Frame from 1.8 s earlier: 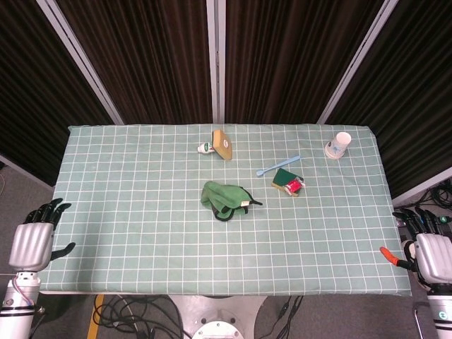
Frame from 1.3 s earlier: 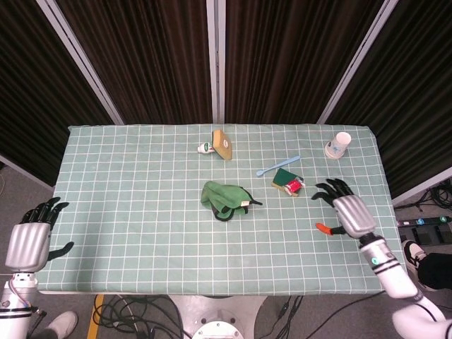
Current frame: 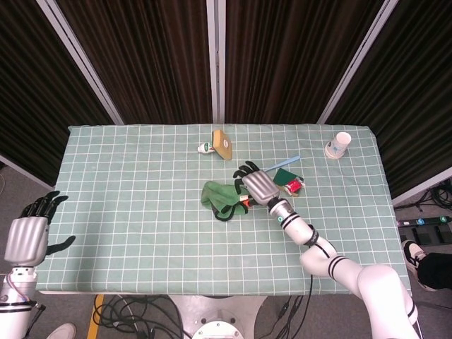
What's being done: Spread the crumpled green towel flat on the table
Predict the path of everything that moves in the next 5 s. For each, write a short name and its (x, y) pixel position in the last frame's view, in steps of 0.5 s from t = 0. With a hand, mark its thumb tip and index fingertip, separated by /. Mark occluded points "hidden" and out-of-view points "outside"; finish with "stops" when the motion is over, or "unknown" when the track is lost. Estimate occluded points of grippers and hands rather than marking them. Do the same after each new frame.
green towel with black trim: (227, 199) (234, 193) (251, 185) (229, 189) (238, 175) (253, 186) (229, 206) (207, 200) stops
left robot hand: (74, 237)/(68, 197) (110, 211)/(106, 171) (132, 202)/(129, 164) (135, 206)/(130, 171) (142, 204)/(133, 173) (142, 204)/(134, 174) (148, 197)/(140, 172) (162, 196)/(155, 174) (174, 206)/(174, 178) (175, 212)/(176, 190) (173, 211)/(172, 200)
right robot hand: (244, 202)/(239, 194) (253, 180)/(245, 171) (259, 168)/(249, 157) (230, 175)/(219, 157) (243, 158)/(234, 138) (262, 168)/(251, 149) (219, 184)/(204, 166) (200, 175)/(187, 156) (194, 174)/(182, 153) (195, 172)/(185, 151) (201, 173)/(190, 152)

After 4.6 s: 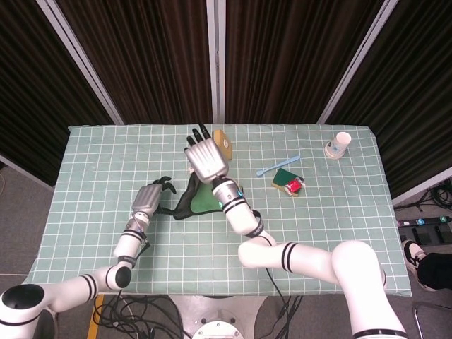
green towel with black trim: (206, 198) (206, 197) (206, 194) (212, 189) (200, 191) (190, 195) (191, 207) (196, 220) (198, 226) (199, 237) (207, 241)
left robot hand: (174, 213)/(175, 193) (173, 211)/(172, 202) (165, 208)/(165, 202) (155, 187)/(153, 182) (156, 190)/(153, 185) (158, 198)/(154, 193) (161, 225)/(158, 221) (165, 247)/(161, 242) (171, 256)/(167, 251) (162, 273)/(175, 248) (152, 268)/(169, 243)
right robot hand: (196, 172)/(186, 150) (202, 174)/(191, 153) (216, 182)/(210, 170) (239, 177)/(231, 166) (227, 188)/(218, 179) (219, 202)/(210, 194) (227, 223)/(222, 215) (233, 239)/(229, 234) (239, 251)/(235, 246) (239, 261)/(234, 254) (244, 279)/(220, 247)

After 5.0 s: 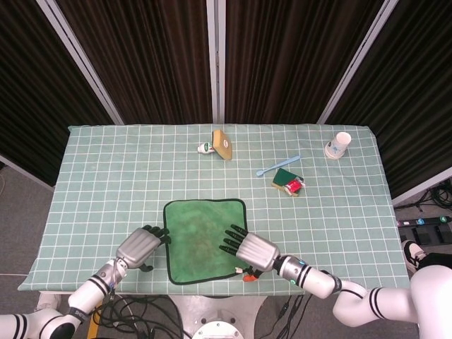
green towel with black trim: (207, 241) (208, 241) (208, 241) (208, 241) (208, 241) (208, 242) (208, 242) (212, 239) (218, 230) stops
left robot hand: (152, 268)/(169, 243) (144, 237)/(155, 210) (138, 237)/(147, 210) (136, 238)/(144, 211) (135, 239)/(142, 212) (133, 240)/(141, 213) (132, 241)/(139, 212) (131, 239)/(138, 210) (130, 240)/(136, 211) (121, 232)/(125, 201) (90, 218)/(85, 187)
right robot hand: (244, 279)/(220, 247) (250, 234)/(237, 207) (249, 210)/(244, 202) (242, 208)/(242, 199) (235, 206)/(240, 196) (232, 209)/(237, 201) (234, 208)/(238, 203) (238, 199)/(240, 195) (244, 190)/(243, 185) (248, 194)/(239, 156) (323, 199)/(322, 161)

